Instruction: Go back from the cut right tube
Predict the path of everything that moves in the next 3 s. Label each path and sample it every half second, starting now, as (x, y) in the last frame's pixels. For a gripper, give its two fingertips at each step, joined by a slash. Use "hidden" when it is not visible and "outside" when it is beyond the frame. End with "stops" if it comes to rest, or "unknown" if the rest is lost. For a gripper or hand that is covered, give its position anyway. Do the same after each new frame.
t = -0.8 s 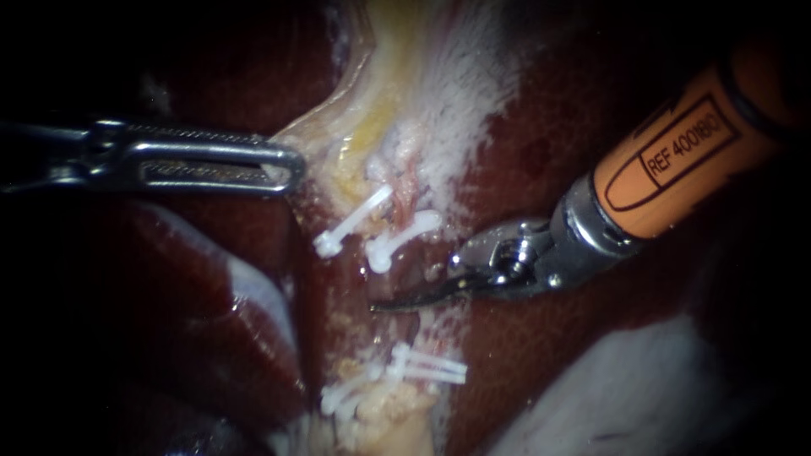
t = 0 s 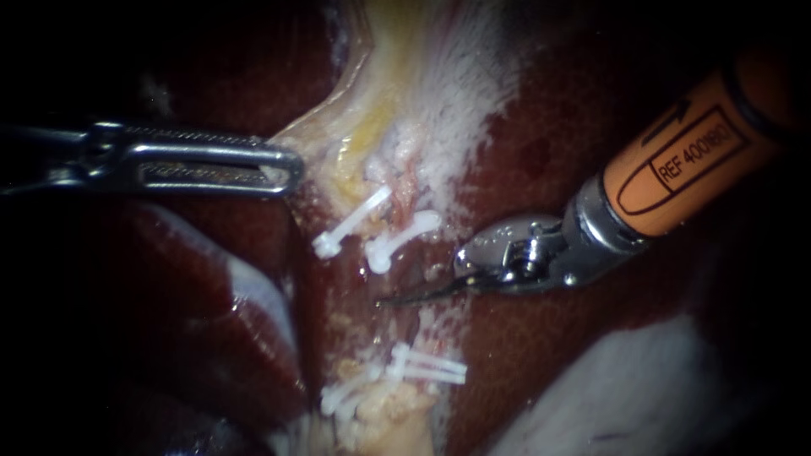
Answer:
yellowish duct with white clip: (350, 165) (348, 165) (345, 165) (343, 165) (341, 166) (360, 174) (379, 181)
pink artery with white clip: (404, 213) (403, 213) (402, 213) (402, 213) (403, 213) (417, 213) (426, 212)
left gripper: (298, 160)/(299, 179) (296, 161)/(297, 180) (291, 162)/(293, 181) (288, 162)/(289, 181) (285, 162)/(286, 181) (318, 182)/(318, 200) (343, 196)/(342, 213)
right gripper: (376, 300)/(376, 304) (379, 295)/(375, 315) (408, 274)/(411, 319) (461, 254)/(471, 311) (508, 236)/(526, 303) stops

